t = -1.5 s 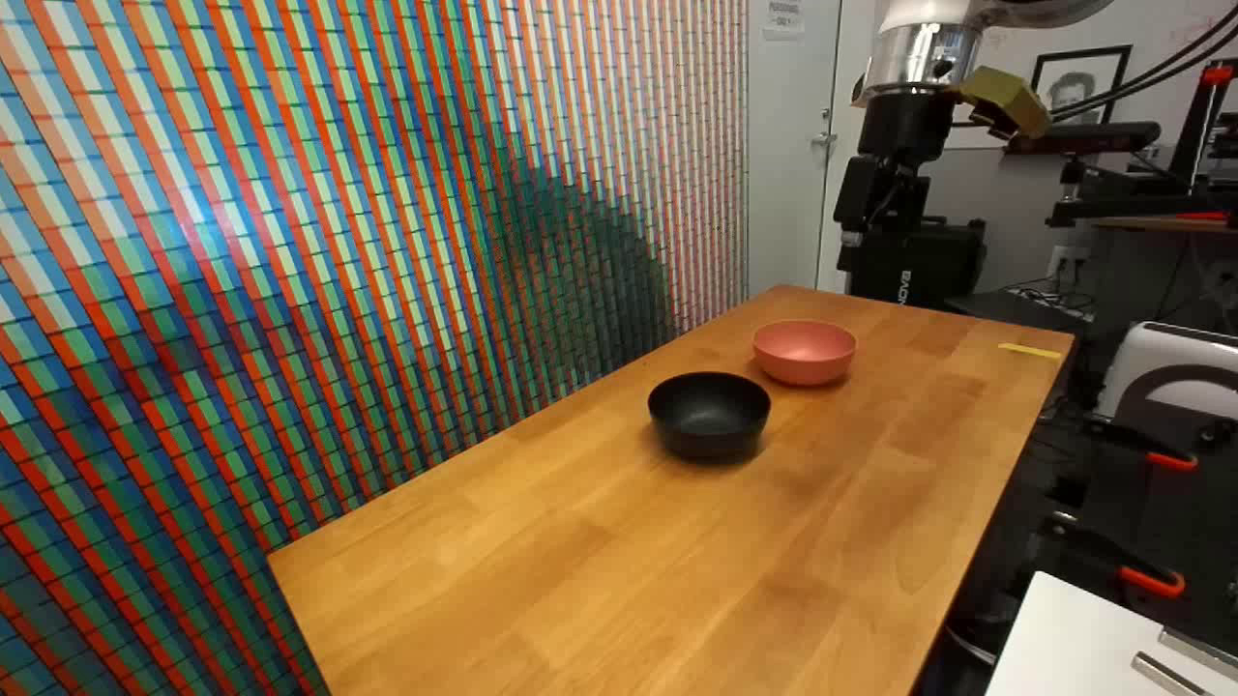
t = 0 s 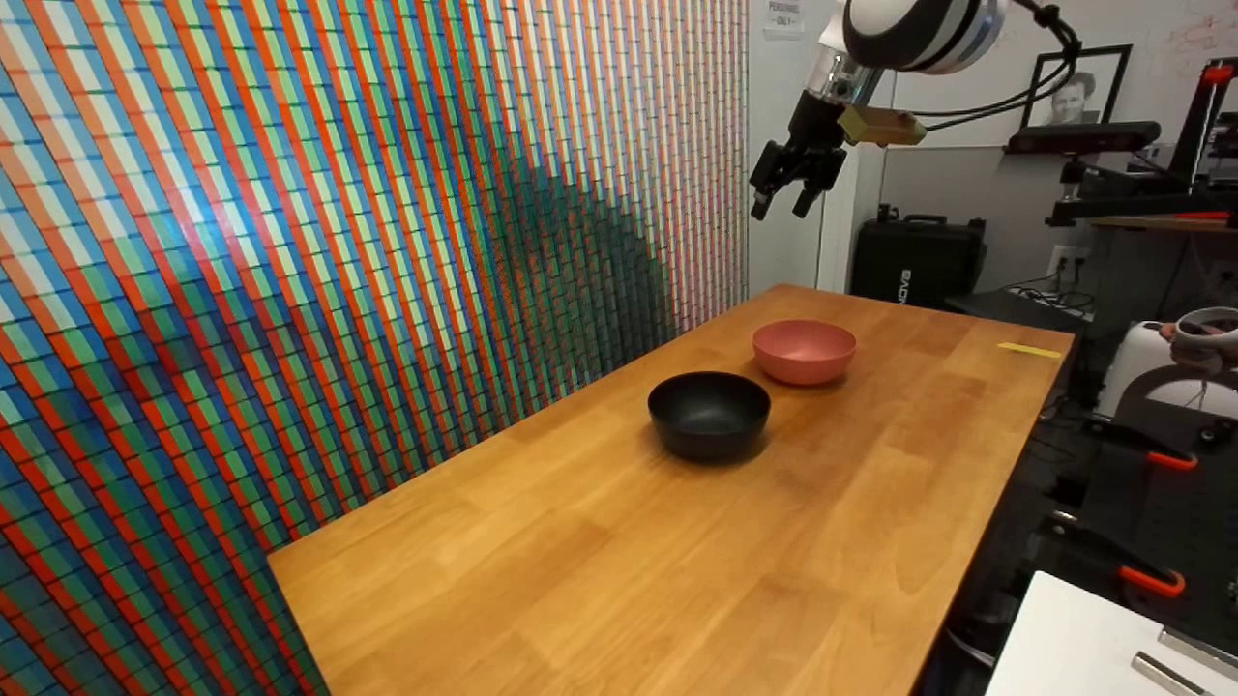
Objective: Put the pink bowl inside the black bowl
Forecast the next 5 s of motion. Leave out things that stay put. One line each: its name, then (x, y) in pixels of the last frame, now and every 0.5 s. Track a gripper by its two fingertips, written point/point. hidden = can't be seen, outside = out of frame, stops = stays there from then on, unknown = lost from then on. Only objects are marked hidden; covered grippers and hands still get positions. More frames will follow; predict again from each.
pink bowl: (805, 352) (805, 352) (805, 352) (805, 352) (802, 353) (793, 350) (769, 338) (727, 324) (707, 334) (706, 367) (705, 399)
gripper: (797, 216)/(759, 219) (809, 275)/(772, 285) (808, 320)/(770, 332) (796, 355)/(758, 369) (776, 376)/(758, 383) (756, 360)/(751, 362) (740, 330)/(738, 330) (693, 302)/(692, 302) (665, 339)/(663, 339) (684, 363)/(682, 364) (686, 346)/(664, 357)

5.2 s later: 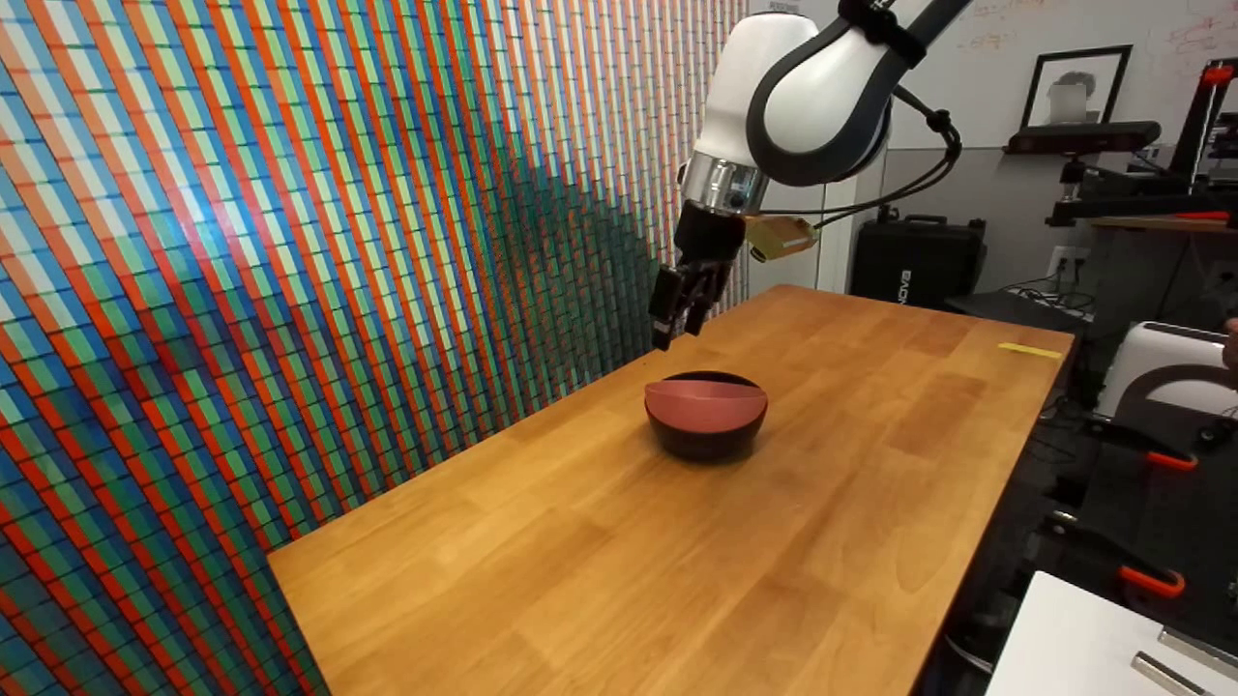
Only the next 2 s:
gripper: (689, 335)/(661, 349) (707, 292)/(674, 305) (743, 235)/(706, 241) (774, 177)/(736, 177) (800, 156)/(761, 155)

